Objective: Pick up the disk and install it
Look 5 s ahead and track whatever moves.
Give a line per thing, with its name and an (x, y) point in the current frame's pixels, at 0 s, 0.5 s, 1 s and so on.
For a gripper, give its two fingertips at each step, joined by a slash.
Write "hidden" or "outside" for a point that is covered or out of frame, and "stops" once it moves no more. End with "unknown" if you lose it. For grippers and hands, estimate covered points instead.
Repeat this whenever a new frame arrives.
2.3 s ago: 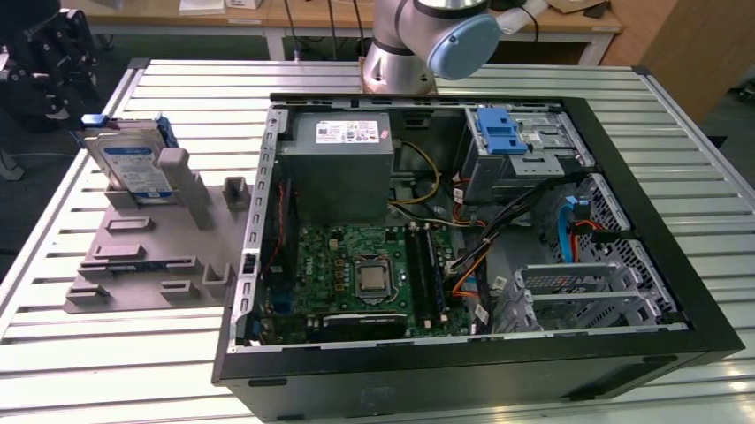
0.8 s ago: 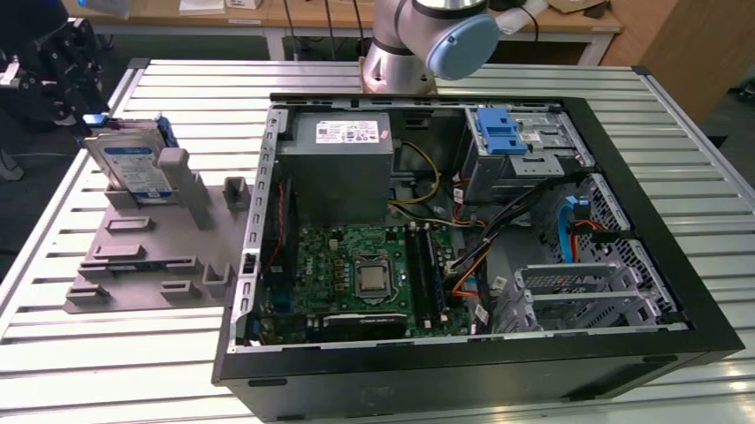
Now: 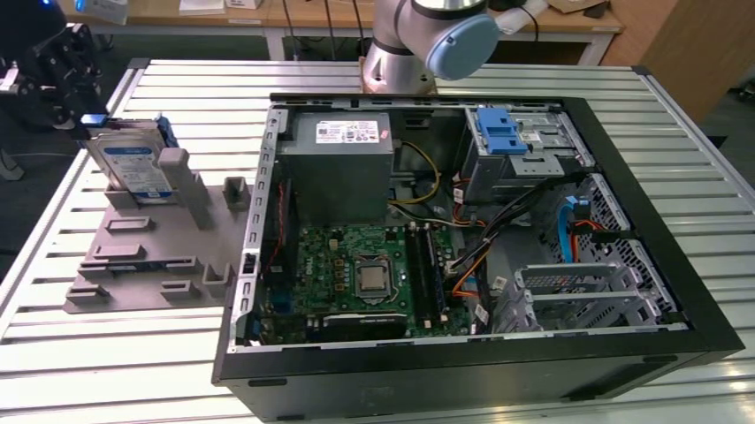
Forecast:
gripper: (101, 117)/(85, 139) (101, 120)/(85, 142) (103, 122)/(87, 145) (103, 123)/(88, 146) (104, 123)/(88, 146) (105, 124)/(90, 147) (107, 125)/(92, 147) stops

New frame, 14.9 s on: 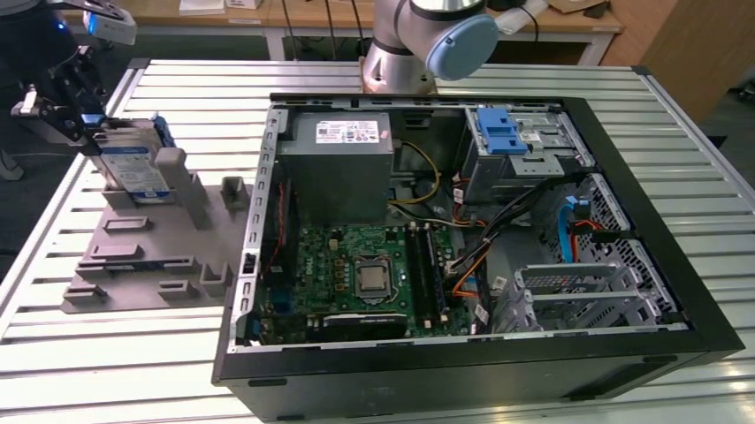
hard disk in blue caddy: (131, 159) (131, 159) (131, 159) (130, 157) (128, 154) (126, 148) (125, 146) stops
gripper: (108, 134)/(96, 155) (107, 137)/(97, 153) (106, 138)/(98, 152) (105, 136)/(97, 150) (101, 130)/(93, 144) (98, 124)/(89, 138) (96, 121)/(87, 135) (96, 121)/(87, 135) stops

